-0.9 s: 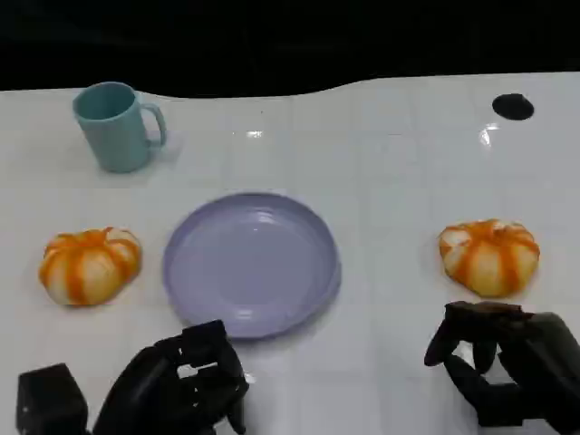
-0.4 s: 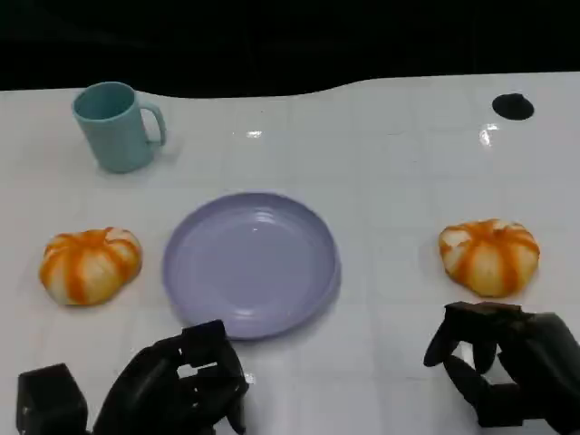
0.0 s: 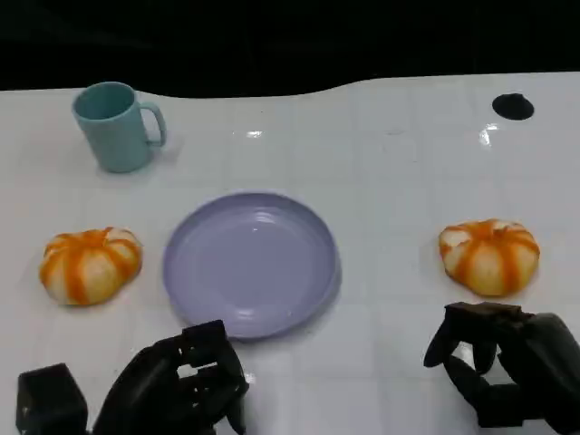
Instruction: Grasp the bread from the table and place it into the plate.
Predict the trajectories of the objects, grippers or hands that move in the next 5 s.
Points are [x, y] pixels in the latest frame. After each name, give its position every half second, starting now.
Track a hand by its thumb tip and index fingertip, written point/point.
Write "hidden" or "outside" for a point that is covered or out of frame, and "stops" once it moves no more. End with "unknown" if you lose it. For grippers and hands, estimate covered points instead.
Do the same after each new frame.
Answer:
orange striped bread roll: [489, 257] [489, 257] [489, 257] [489, 257] [489, 257] [489, 257] [488, 259] [472, 245] [421, 236] [353, 238] [285, 239]
right robot hand: [446, 357]/[427, 363] [440, 348]/[417, 339] [469, 316]/[441, 255] [478, 308]/[447, 246] [488, 299]/[453, 237] [498, 291]/[459, 228] [485, 292]/[459, 242] [462, 281]/[445, 235] [411, 275]/[396, 228] [346, 277]/[329, 232] [281, 278]/[263, 235]

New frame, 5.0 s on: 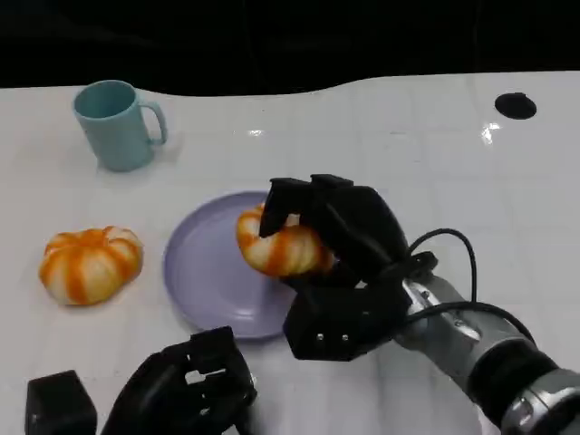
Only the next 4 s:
orange striped bread roll: [285, 239] [267, 259] [254, 279] stops
right robot hand: [281, 278]/[263, 235] [270, 276]/[245, 212] [275, 283]/[247, 200] [325, 298]/[297, 219] [385, 304]/[360, 274] [429, 331]/[410, 331] [439, 360]/[420, 362] [447, 353]/[429, 355] [446, 353]/[428, 355]

